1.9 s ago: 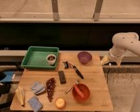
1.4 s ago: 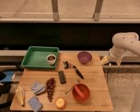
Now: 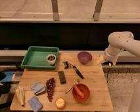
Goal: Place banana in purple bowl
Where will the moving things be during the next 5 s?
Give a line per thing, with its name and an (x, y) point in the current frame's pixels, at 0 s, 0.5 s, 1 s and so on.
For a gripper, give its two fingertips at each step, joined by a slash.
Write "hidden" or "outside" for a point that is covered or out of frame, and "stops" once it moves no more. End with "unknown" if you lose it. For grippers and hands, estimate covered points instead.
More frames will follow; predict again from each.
robot's right gripper: (99, 64)/(114, 63) (94, 63)/(109, 61) (77, 64)/(91, 59) (71, 64)/(85, 59) (71, 65)/(84, 59) (57, 66)/(70, 59) (44, 70)/(57, 61) (44, 70)/(56, 61) (35, 76)/(46, 64) (25, 87)/(35, 72) (17, 95)/(25, 79)

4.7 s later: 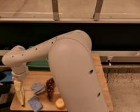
yellow banana: (21, 96) (21, 96) (21, 96) (20, 96) (20, 96) (20, 96) (20, 98) (19, 99) (18, 96) (19, 87) (27, 77)
robot's right gripper: (21, 90)/(30, 75) (17, 94)/(26, 79) (15, 96)/(24, 80) (11, 101)/(20, 85) (11, 105)/(20, 90) (12, 104)/(21, 89) (15, 102)/(22, 91) (18, 97)/(19, 95) (16, 94)/(17, 93) (17, 84)/(17, 83) (25, 72)/(26, 71)

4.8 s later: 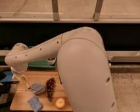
yellow banana: (23, 80) (33, 72) (44, 68) (47, 65) (50, 62) (57, 59) (69, 55) (75, 51) (78, 52) (80, 54) (81, 54)
robot's right gripper: (21, 76)/(22, 75) (34, 67)/(34, 66) (45, 64)/(46, 63) (52, 58)/(53, 57) (53, 56)/(54, 56) (56, 55)/(56, 54) (71, 50)/(71, 50) (76, 46)/(77, 46) (80, 48)/(81, 47) (83, 50)/(84, 50) (83, 50)/(84, 50)

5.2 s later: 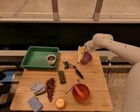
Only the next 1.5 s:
yellow banana: (81, 54) (85, 54) (86, 54) (86, 55)
robot's right gripper: (83, 50)/(83, 50) (88, 49)/(88, 49) (88, 50)/(90, 50) (84, 52)/(92, 52)

